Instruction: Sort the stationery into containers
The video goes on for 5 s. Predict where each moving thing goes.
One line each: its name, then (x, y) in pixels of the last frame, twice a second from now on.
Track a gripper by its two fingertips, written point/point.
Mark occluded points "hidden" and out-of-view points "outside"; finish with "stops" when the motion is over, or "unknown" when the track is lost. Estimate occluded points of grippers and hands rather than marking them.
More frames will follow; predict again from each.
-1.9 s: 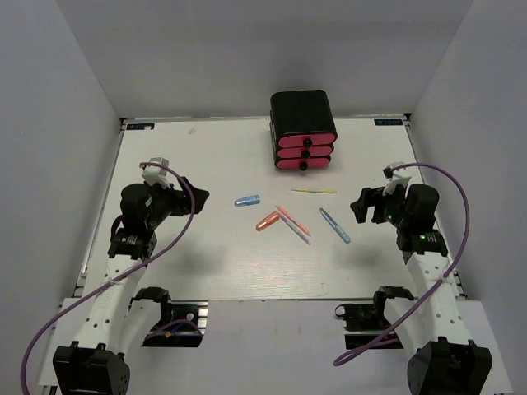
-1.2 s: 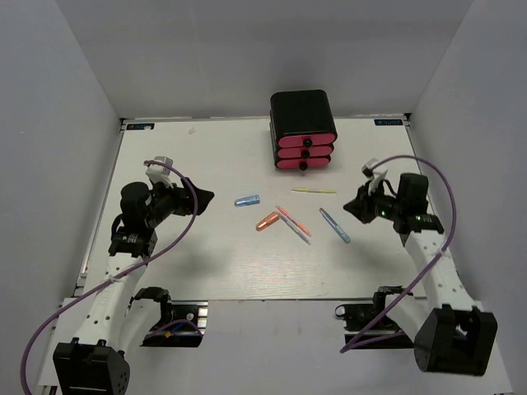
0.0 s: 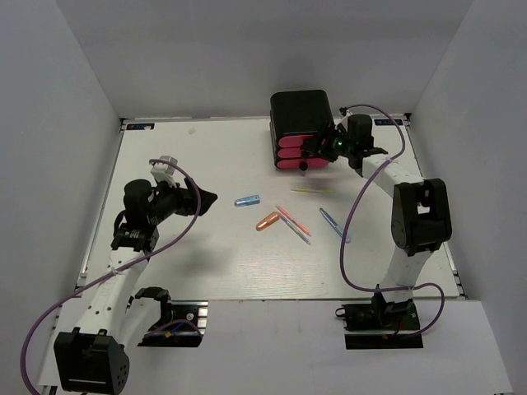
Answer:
short blue correction tape: (247, 201) (247, 201) (247, 201) (247, 201) (247, 201) (247, 201) (247, 201) (247, 201) (250, 195) (284, 143) (303, 134)
robot's left gripper: (196, 192)/(216, 195) (196, 192)/(216, 195) (199, 194)/(217, 197) (204, 203)/(221, 203) (211, 203)/(228, 203) (223, 195)/(242, 199) (232, 191)/(248, 199) (242, 194)/(257, 205) (246, 197)/(251, 201) (286, 121)/(292, 126) (306, 133)/(311, 137)
robot's right gripper: (301, 147)/(310, 151) (304, 140)/(309, 143) (307, 148)/(312, 151) (306, 159)/(316, 164) (303, 159)/(316, 164) (309, 160)/(323, 163) (323, 191)/(331, 190) (334, 190)/(340, 189) (336, 193)/(341, 191) (336, 198)/(336, 198) (335, 199)/(335, 199)

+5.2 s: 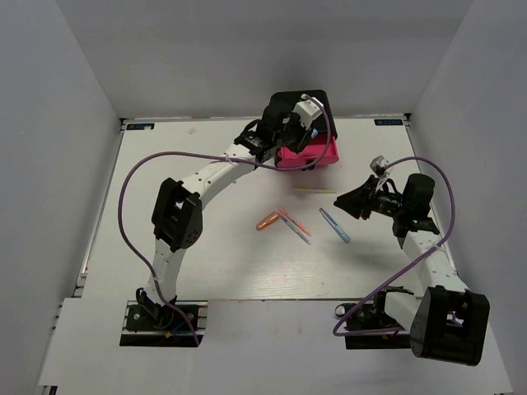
short blue correction tape: (306, 139) (302, 153) (302, 153) (302, 153) (302, 153) (302, 153) (302, 153) hidden hidden hidden hidden
short orange correction tape: (268, 221) (268, 221) (268, 221) (268, 221) (268, 221) (266, 220) (259, 216) hidden hidden (306, 159) hidden
robot's left gripper: (305, 134)/(310, 139) (303, 125)/(315, 136) (247, 166)/(264, 176) (197, 210)/(221, 218) (190, 211)/(215, 217) stops
robot's right gripper: (334, 201)/(336, 197) (333, 203)/(337, 197) (313, 229)/(316, 209) (281, 233)/(277, 212) (267, 225)/(263, 210) (265, 223)/(263, 218) (258, 219)/(257, 213) (272, 165)/(273, 159) (295, 148)/(298, 143) (301, 147)/(305, 140) (298, 174)/(298, 174)

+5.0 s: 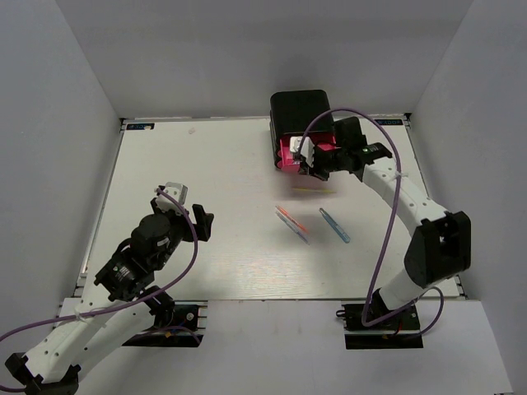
pink top drawer: (309, 153) (309, 151) (308, 147) (307, 142) stops
robot's right gripper: (298, 172)/(298, 172) (303, 170)/(303, 170) (302, 153)/(302, 153) (297, 143)/(297, 143) (296, 137)/(296, 137) (303, 171)/(312, 162) (304, 165)/(317, 162) (301, 153)/(312, 153) (307, 164)/(314, 164) (303, 167)/(320, 164) (315, 189)/(318, 186)

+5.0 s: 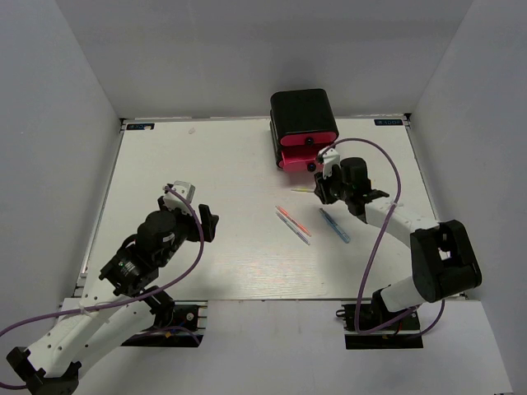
blue utility knife: (335, 225) (335, 225) (335, 224) (330, 225) (320, 161) (314, 158) hidden hidden hidden hidden hidden
robot's right gripper: (315, 191)/(320, 188) (325, 217)/(335, 207) (327, 218)/(330, 215) (320, 223)/(322, 220) (310, 157)/(311, 154) (305, 155)/(305, 151) (302, 157)/(301, 147) (301, 152)/(301, 152) (301, 175)/(301, 175) (299, 160)/(299, 160) (298, 151)/(298, 151)

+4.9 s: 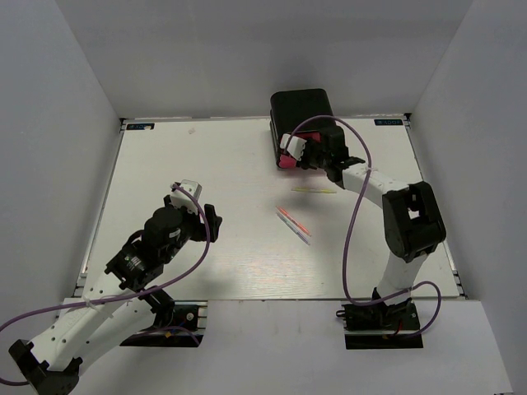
robot's right gripper: (298, 152)/(298, 152) (297, 153)/(297, 153) (297, 151)/(297, 151) (298, 179)/(307, 166) (301, 181)/(312, 177) (301, 167)/(313, 167) (302, 164)/(312, 165) (306, 170)/(312, 170) (304, 178)/(320, 180) (308, 183)/(318, 179) (323, 187)/(327, 179)

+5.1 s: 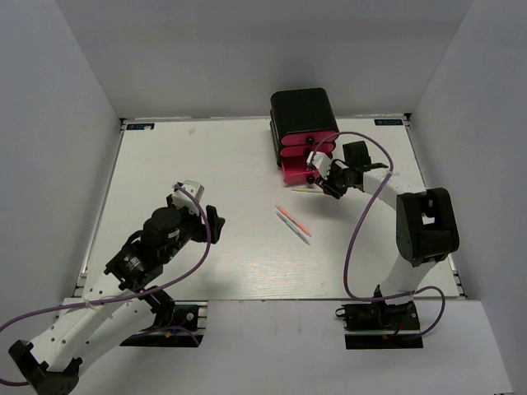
yellow pen: (314, 190) (314, 187) (314, 193) (315, 209) (312, 179) (309, 157) (308, 170) stops
robot's left gripper: (199, 211)/(223, 218) (199, 211)/(224, 219) (199, 211)/(224, 219) (199, 211)/(223, 218) (199, 211)/(223, 218) (200, 211)/(224, 219) (210, 212)/(223, 216) (262, 229)/(265, 229) (284, 228)/(294, 224) (280, 235)/(289, 231) (284, 231)/(293, 227)
robot's right gripper: (324, 192)/(327, 184) (324, 193)/(327, 184) (323, 193)/(323, 191) (324, 209)/(324, 209) (322, 180)/(322, 180) (318, 158)/(318, 158) (318, 165)/(319, 159) (329, 168)/(334, 164) (343, 191)/(354, 188) (354, 185)/(363, 183) (354, 187)/(363, 185)

